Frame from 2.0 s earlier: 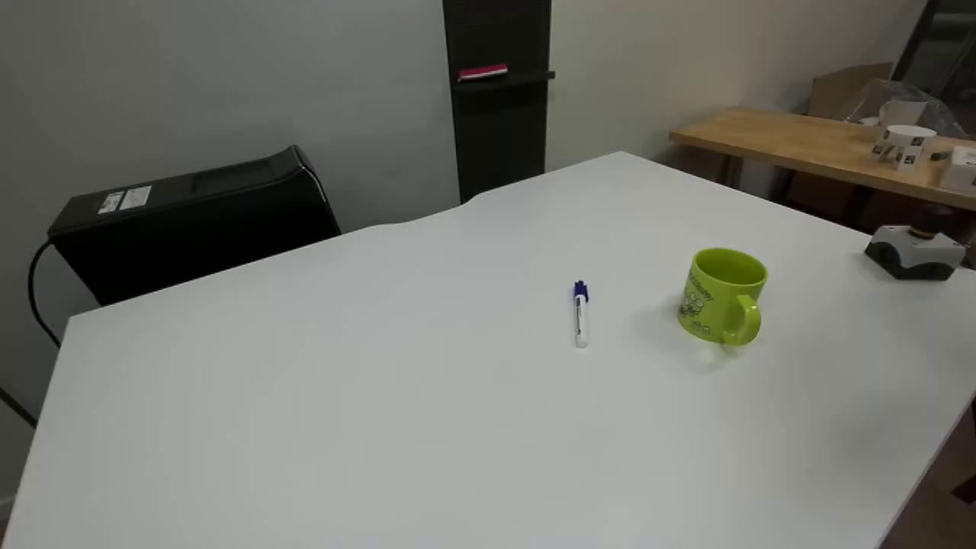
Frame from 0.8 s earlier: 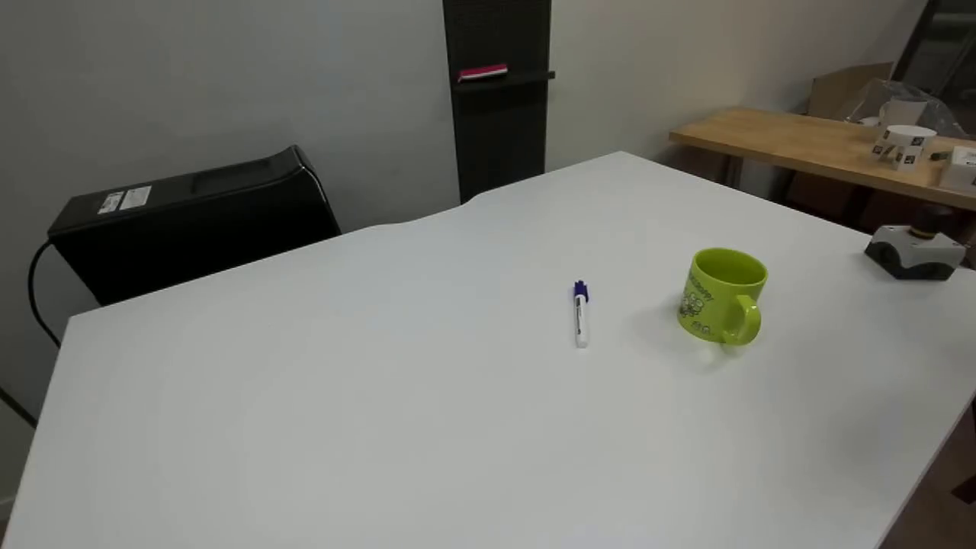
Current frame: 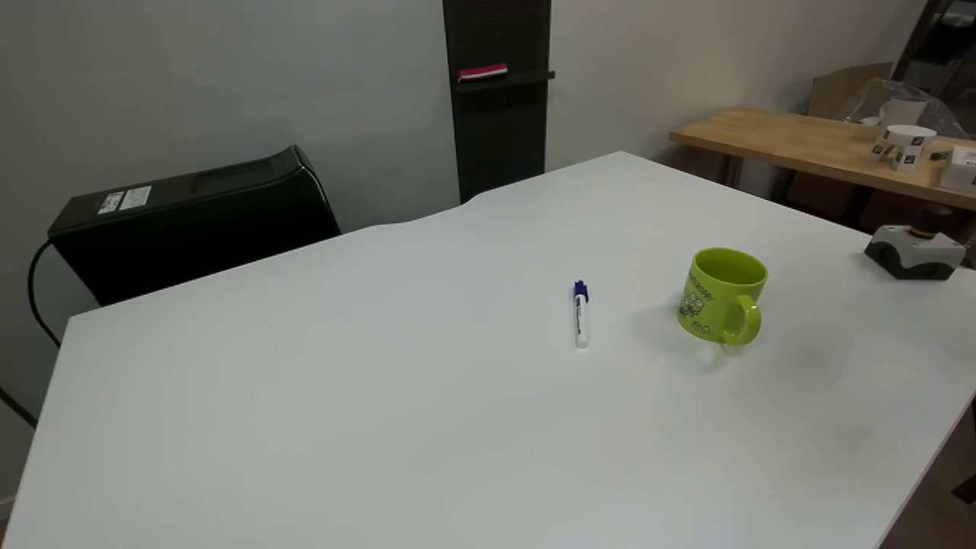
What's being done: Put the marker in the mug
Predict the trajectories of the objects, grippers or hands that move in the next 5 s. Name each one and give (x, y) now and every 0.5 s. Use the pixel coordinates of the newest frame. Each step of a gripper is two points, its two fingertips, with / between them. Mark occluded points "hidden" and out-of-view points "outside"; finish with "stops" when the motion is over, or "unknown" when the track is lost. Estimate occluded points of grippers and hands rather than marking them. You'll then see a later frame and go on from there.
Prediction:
gripper: (944, 54)/(927, 61) (857, 103)/(826, 116) (792, 130)/(742, 145) (760, 153)/(698, 165) (731, 164)/(660, 169) (706, 172)/(633, 174) (706, 171)/(632, 173) (706, 177)/(633, 180) (684, 203)/(615, 207) (644, 228)/(580, 235) (615, 261)/(554, 272)

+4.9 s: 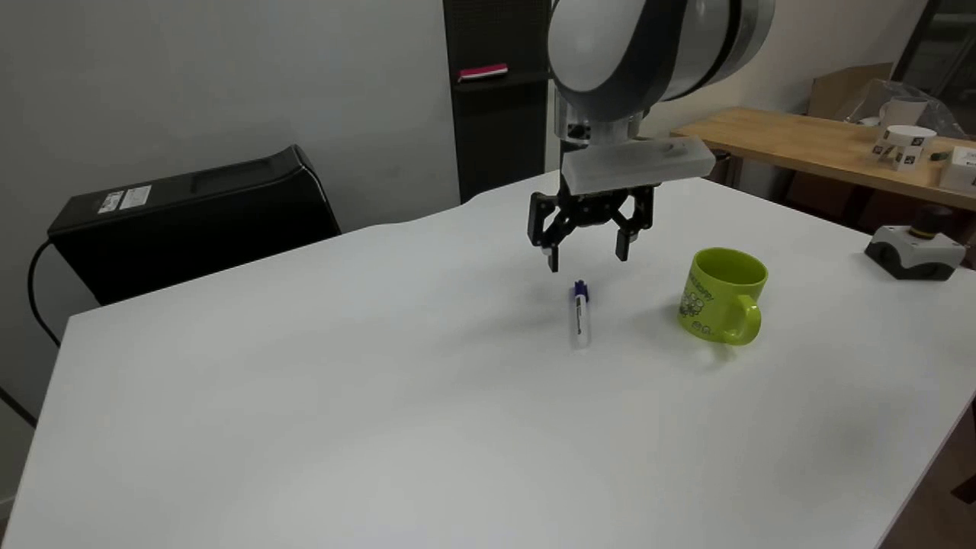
white marker with blue cap: (581, 313) (581, 313) (581, 313) (581, 313) (581, 313) (565, 313) (566, 298) (572, 271) (587, 230) (618, 201) (665, 193)
gripper: (618, 258)/(556, 268) (604, 279)/(545, 290) (598, 294)/(539, 302) (597, 306)/(539, 314) (596, 311)/(538, 319) (575, 311)/(546, 315) (568, 305)/(557, 306) (574, 275)/(563, 277) (587, 232)/(576, 234) (615, 192)/(604, 194) (663, 174)/(650, 176)

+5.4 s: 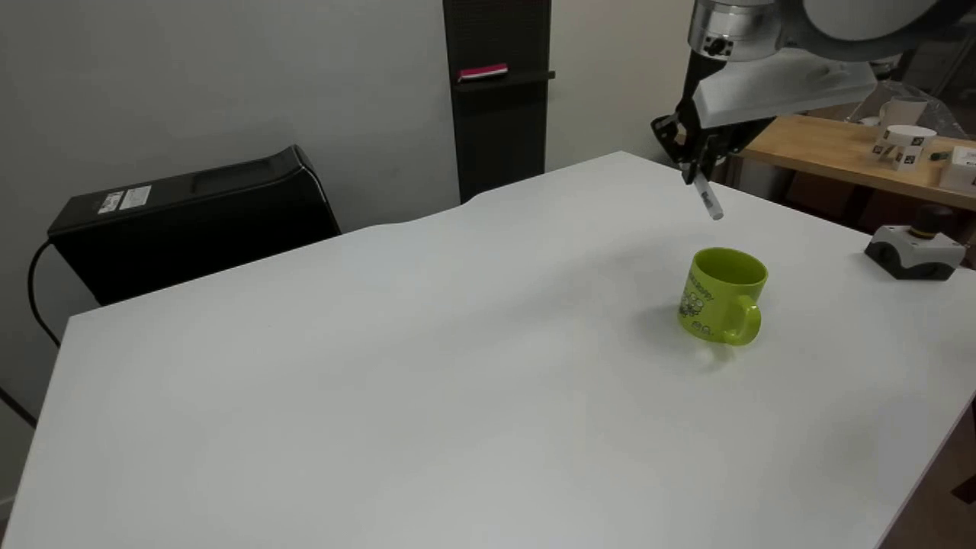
white marker with blue cap: (703, 186) (732, 204) (751, 219) (755, 226) (741, 230) (722, 232) (713, 237) (712, 245) (714, 250) (717, 255) (721, 265)
gripper: (700, 176)/(687, 178) (730, 189)/(716, 192) (747, 205)/(733, 208) (752, 211)/(738, 215) (741, 221)/(727, 224) (718, 218)/(705, 220) (711, 226)/(698, 229) (708, 232)/(695, 234) (713, 239)/(700, 242) (723, 237)/(699, 243) (744, 233)/(684, 246)

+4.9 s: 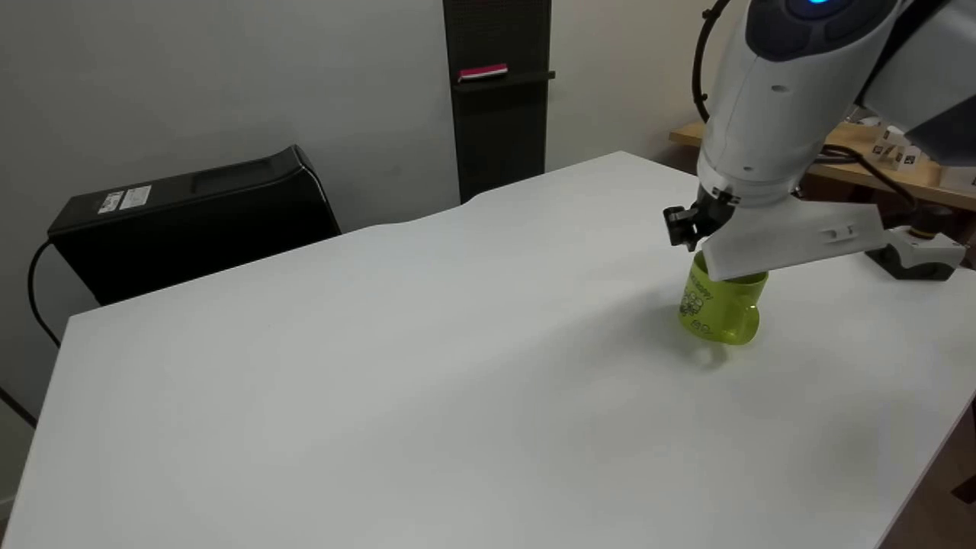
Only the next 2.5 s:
gripper: (739, 234)/(689, 246) (746, 235)/(676, 249) (732, 217)/(663, 230) (703, 216)/(636, 231) (682, 234)/(618, 250) (684, 235)/(623, 254)

